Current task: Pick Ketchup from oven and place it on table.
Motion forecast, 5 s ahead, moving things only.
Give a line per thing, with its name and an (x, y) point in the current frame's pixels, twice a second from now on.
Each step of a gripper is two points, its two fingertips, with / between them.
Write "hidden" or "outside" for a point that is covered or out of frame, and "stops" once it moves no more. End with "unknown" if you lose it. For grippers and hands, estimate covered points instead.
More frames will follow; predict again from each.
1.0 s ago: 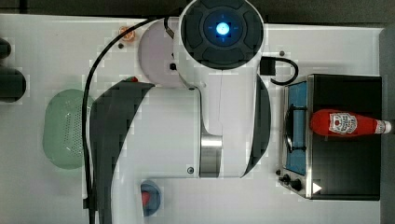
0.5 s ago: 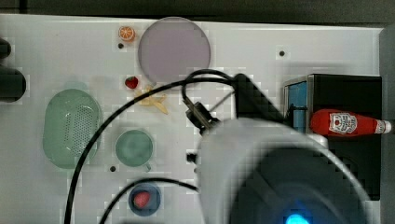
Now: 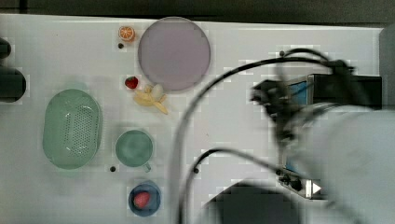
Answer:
red ketchup bottle: hidden (348, 123) (348, 123) (350, 123) (354, 123) (360, 124) hidden (301, 97) (226, 94) (223, 109) (223, 116)
gripper: (290, 142)/(267, 100) (362, 155)/(357, 116) (374, 149)/(374, 112) (344, 132)/(343, 100) (344, 140)/(344, 109) (349, 138)/(350, 115) (350, 127)/(347, 103) (298, 110)/(285, 81) (210, 111)/(190, 91) (207, 138)/(192, 122) (214, 132)/(202, 118)

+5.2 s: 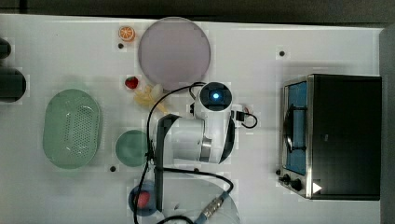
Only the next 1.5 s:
gripper: (214, 134)/(201, 119) (215, 136)/(198, 116) (215, 104)/(194, 78) (224, 87)/(192, 52)

